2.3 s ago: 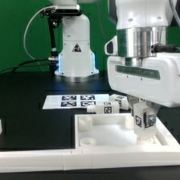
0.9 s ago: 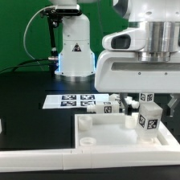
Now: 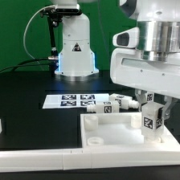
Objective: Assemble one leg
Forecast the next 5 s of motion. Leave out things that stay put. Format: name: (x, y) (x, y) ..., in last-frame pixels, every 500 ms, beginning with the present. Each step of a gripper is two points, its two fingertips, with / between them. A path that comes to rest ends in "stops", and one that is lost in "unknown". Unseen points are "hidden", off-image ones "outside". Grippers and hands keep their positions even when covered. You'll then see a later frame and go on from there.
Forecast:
gripper: (147, 113)/(161, 116) (152, 112)/(158, 117) (142, 113)/(168, 120) (136, 115)/(169, 120) (144, 117)/(170, 119) (153, 116)/(165, 120) (161, 118)/(165, 123) (143, 117)/(172, 121) (137, 119)/(172, 121) (143, 120)/(163, 122) (146, 119)/(156, 123)

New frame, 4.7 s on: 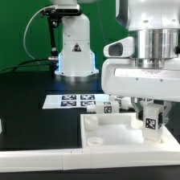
gripper: (145, 120)/(160, 122) (148, 118)/(152, 123) (148, 116)/(157, 123) (144, 114)/(174, 120) (142, 118)/(172, 121) (148, 118)/(162, 121) (150, 118)/(154, 122) (147, 117)/(159, 124) (140, 118)/(169, 123) (141, 121)/(171, 122) (147, 121)/(162, 122)

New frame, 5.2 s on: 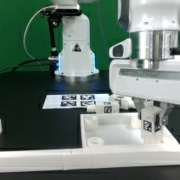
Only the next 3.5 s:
gripper: (147, 120)/(160, 123) (151, 119)/(156, 124) (156, 120)/(153, 124) (148, 116)/(164, 124) (140, 118)/(168, 123) (145, 121)/(163, 123) (147, 121)/(154, 124) (152, 120)/(151, 125)

